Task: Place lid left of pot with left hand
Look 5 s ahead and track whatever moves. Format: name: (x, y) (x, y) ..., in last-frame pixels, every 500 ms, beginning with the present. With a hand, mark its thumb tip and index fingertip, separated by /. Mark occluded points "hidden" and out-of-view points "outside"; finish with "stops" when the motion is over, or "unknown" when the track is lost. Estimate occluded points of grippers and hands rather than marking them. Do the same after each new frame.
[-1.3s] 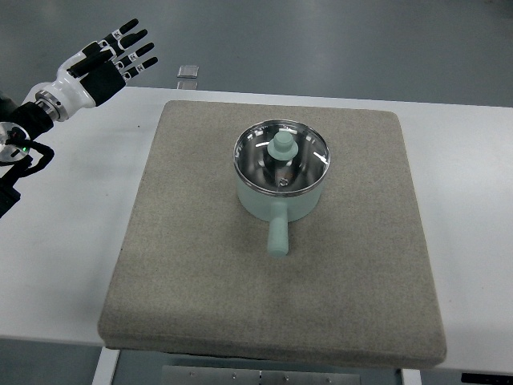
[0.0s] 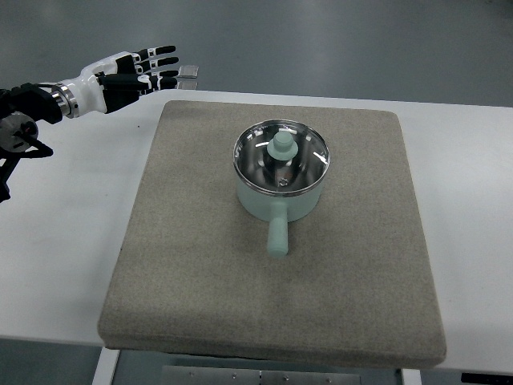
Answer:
black and white robot hand: (147, 85)/(174, 48) (177, 105)/(217, 63) (207, 126)/(259, 78) (235, 143)/(297, 93) (251, 147)/(311, 105) (267, 150)/(326, 117) (266, 153)/(321, 125) (266, 154)/(314, 133) (273, 148)/(297, 140) stops

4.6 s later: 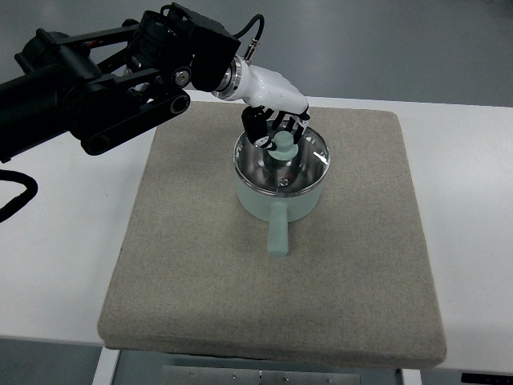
glass lid with mint green knob: (282, 156) (282, 155) (273, 138) (216, 124) (178, 143) (178, 162) (182, 166) stops
black and white robot hand: (275, 148)/(295, 142) (275, 146)/(295, 140) (265, 129)/(286, 122) (208, 115)/(228, 106) (171, 136)/(187, 126) (171, 155)/(187, 145) (178, 147)/(191, 128) (185, 121)/(192, 81) (163, 80)/(172, 35) (123, 42)/(142, 10) (123, 49)/(150, 27)

